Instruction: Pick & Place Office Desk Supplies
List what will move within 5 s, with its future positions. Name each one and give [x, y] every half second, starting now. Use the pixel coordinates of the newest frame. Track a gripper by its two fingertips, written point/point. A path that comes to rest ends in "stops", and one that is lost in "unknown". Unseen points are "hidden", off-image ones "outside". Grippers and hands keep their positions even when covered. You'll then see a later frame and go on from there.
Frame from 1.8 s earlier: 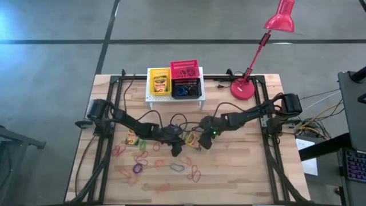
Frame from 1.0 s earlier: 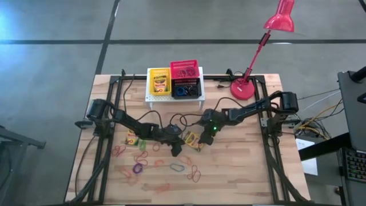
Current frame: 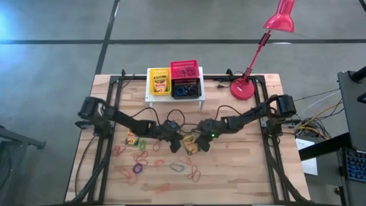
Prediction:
yellow crayon box: [191, 144] [192, 144] [191, 143] [191, 142] [184, 137] [166, 110] [158, 82] [160, 83] stops
robot's left gripper: [183, 136]/[183, 138] [182, 136]/[182, 138] [187, 137]/[188, 146] [189, 141]/[190, 144] [184, 141]/[184, 142] [162, 108]/[163, 109] [156, 80]/[157, 82] [157, 86]/[157, 88] [158, 84]/[158, 88] [155, 73]/[157, 82] [155, 69]/[158, 79]
robot's right gripper: [196, 143]/[196, 143] [197, 142]/[197, 142] [197, 142]/[197, 142] [197, 142]/[197, 142] [201, 143]/[203, 140] [196, 145]/[198, 141] [194, 146]/[196, 142] stops

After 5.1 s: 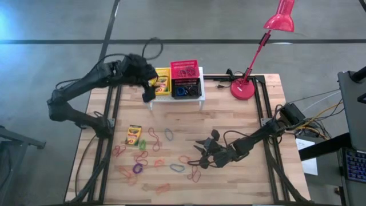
red rubber band: [194, 174] [194, 174] [194, 174] [193, 141] [191, 109] [189, 76] [187, 74] stops
robot's left gripper: [157, 76]/[160, 86] [169, 127]/[168, 136] [169, 147]/[169, 156] [168, 146]/[168, 154] [168, 144]/[168, 152] [169, 140]/[169, 148] [169, 139]/[170, 147] [169, 139]/[170, 147] [169, 140]/[169, 148] [169, 141]/[169, 149] [167, 147]/[167, 155]
robot's right gripper: [194, 146]/[196, 142] [195, 169]/[193, 162] [196, 178]/[193, 172] [201, 170]/[201, 170] [190, 139]/[190, 139] [190, 76]/[190, 76] [183, 69]/[183, 69] [188, 73]/[191, 69] [187, 116]/[187, 112] [187, 160]/[187, 155] [187, 166]/[187, 158]

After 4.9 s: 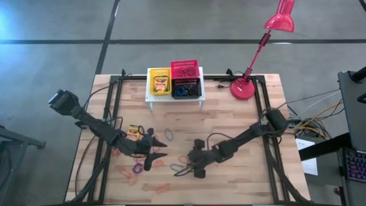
pink rubber band: [185, 160] [189, 158] [190, 140] [185, 94] [184, 72] [187, 73] stops
blue rubber band: [177, 168] [177, 168] [177, 168] [177, 168] [177, 168] [177, 168] [177, 168] [177, 168] [178, 165] [179, 155] [180, 146]
robot's left gripper: [167, 147]/[167, 155] [167, 147]/[167, 155] [168, 139]/[168, 147] [168, 138]/[169, 146] [168, 139]/[169, 146] [167, 139]/[168, 147] [167, 140]/[168, 147] [166, 146]/[166, 154] [162, 155]/[162, 163] [162, 156]/[161, 164] [163, 147]/[163, 156]
robot's right gripper: [188, 164]/[188, 156] [192, 163]/[192, 160] [186, 142]/[186, 141] [185, 83]/[185, 83] [188, 72]/[188, 71] [189, 70]/[192, 66] [187, 127]/[188, 123] [186, 169]/[185, 164] [180, 174]/[180, 166] [183, 170]/[183, 169] [180, 150]/[180, 150]

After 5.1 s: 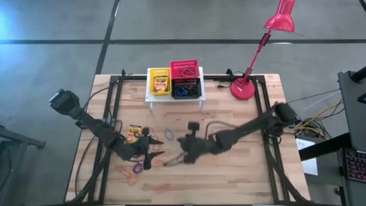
blue rubber band: [181, 143] [186, 90] [190, 70] stops
robot's left gripper: [164, 143]/[165, 152] [166, 134]/[168, 142] [166, 132]/[168, 140] [166, 133]/[168, 141] [166, 134]/[168, 142] [174, 139]/[176, 147] [171, 138]/[173, 143] [170, 138]/[172, 141] [172, 141]/[172, 141] [181, 143]/[181, 143] [188, 145]/[188, 145]
robot's right gripper: [178, 140]/[178, 139] [182, 92]/[182, 92] [190, 70]/[190, 70] [186, 76]/[189, 72] [191, 118]/[192, 113] [193, 138]/[193, 134] [193, 136]/[194, 133] [193, 136]/[194, 133] [193, 136]/[194, 133] [194, 138]/[194, 133] [188, 147]/[188, 139]

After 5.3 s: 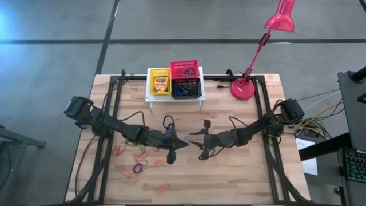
blue rubber band: [188, 140] [190, 134] [192, 118] [187, 72] stops
purple hair tie: [137, 168] [137, 168] [137, 168] [137, 168] [137, 168] [137, 168] hidden hidden hidden hidden [184, 154]
robot's left gripper: [188, 145]/[188, 145] [188, 145]/[188, 145] [182, 142]/[183, 146] [182, 141]/[183, 145] [182, 141]/[183, 145] [182, 142]/[183, 147] [164, 161]/[164, 165] [136, 167]/[139, 171] [140, 167]/[142, 170] [150, 173]/[150, 173] [181, 155]/[181, 155]
robot's right gripper: [188, 141]/[189, 135] [187, 143]/[187, 142] [192, 117]/[192, 117] [188, 70]/[188, 70] [188, 69]/[190, 65] [190, 83]/[193, 77] [200, 132]/[199, 127] [199, 136]/[198, 132] [198, 135]/[198, 132] [198, 136]/[198, 133] [188, 152]/[186, 147]

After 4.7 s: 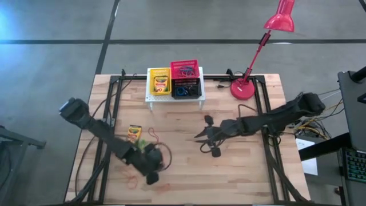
purple hair tie: hidden [184, 154] [183, 154] [185, 155] [187, 156] [188, 156] [189, 156] [190, 142] [187, 111] [184, 87] [184, 90]
robot's left gripper: [163, 166]/[163, 166] [185, 154]/[185, 154] [183, 153]/[183, 154] [179, 148]/[179, 150] [177, 148]/[177, 148] stops
robot's right gripper: [195, 142]/[195, 138] [186, 154]/[184, 148] [189, 152]/[189, 152] [192, 149]/[192, 149] [194, 159]/[192, 155] [194, 159]/[190, 155] [193, 159]/[191, 157] [197, 151]/[197, 151] [187, 118]/[187, 118] [187, 88]/[187, 88] [187, 90]/[189, 86]

